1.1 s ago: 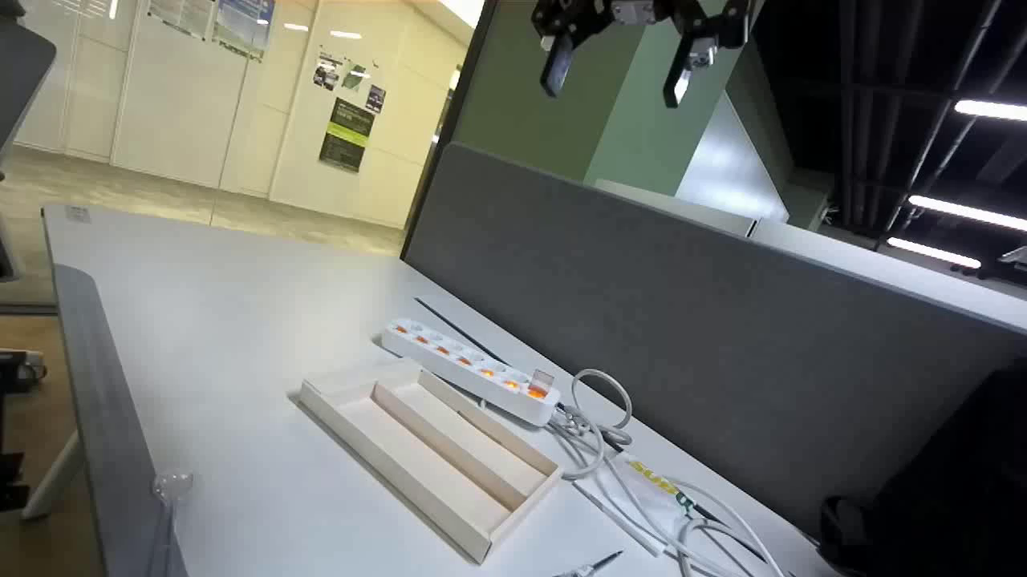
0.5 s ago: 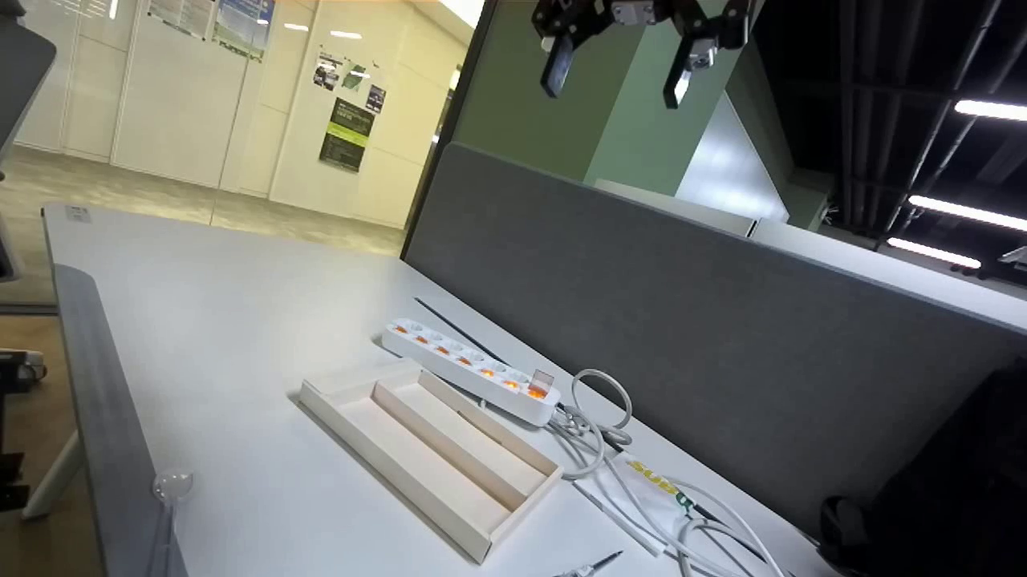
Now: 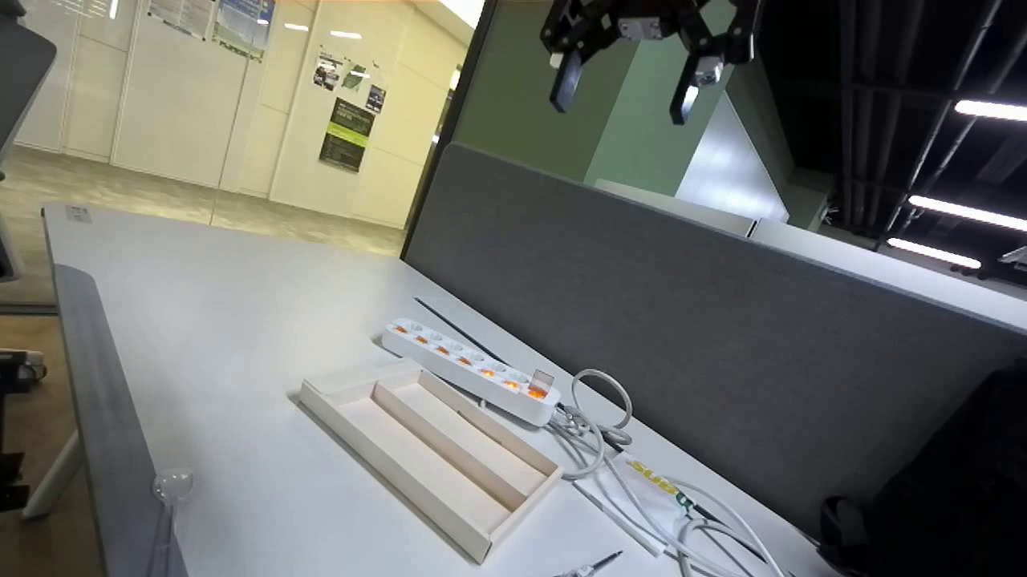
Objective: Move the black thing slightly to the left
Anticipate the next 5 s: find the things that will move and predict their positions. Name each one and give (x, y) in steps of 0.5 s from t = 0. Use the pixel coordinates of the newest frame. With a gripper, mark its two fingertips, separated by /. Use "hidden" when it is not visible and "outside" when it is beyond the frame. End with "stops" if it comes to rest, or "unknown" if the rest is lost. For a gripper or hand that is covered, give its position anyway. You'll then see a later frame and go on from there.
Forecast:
small silver screwdriver with black tip and red cap: (578, 572) (578, 572) (578, 572) (578, 572) (578, 572) (578, 572) (578, 572) (578, 572) (575, 570) (576, 537) (582, 467)
gripper: (675, 118)/(565, 107) (696, 274)/(597, 242) (665, 346)/(577, 300) (671, 401)/(591, 351) (649, 519)/(585, 450) (614, 575)/(562, 496) outside/(560, 518) outside/(549, 542) outside/(559, 565) outside/(572, 558) (595, 483)/(580, 466)

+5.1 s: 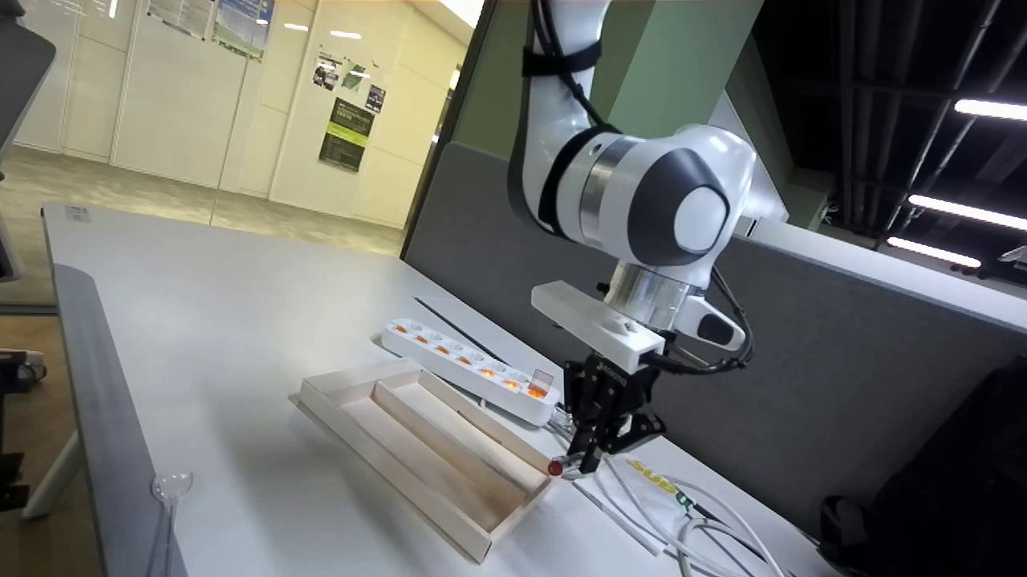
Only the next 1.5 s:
small silver screwdriver with black tip and red cap: (583, 458) (524, 427) (500, 433) (497, 439)
gripper: (590, 474)/(574, 457) (527, 440)/(513, 426) (504, 445)/(491, 431) (511, 455)/(484, 425)

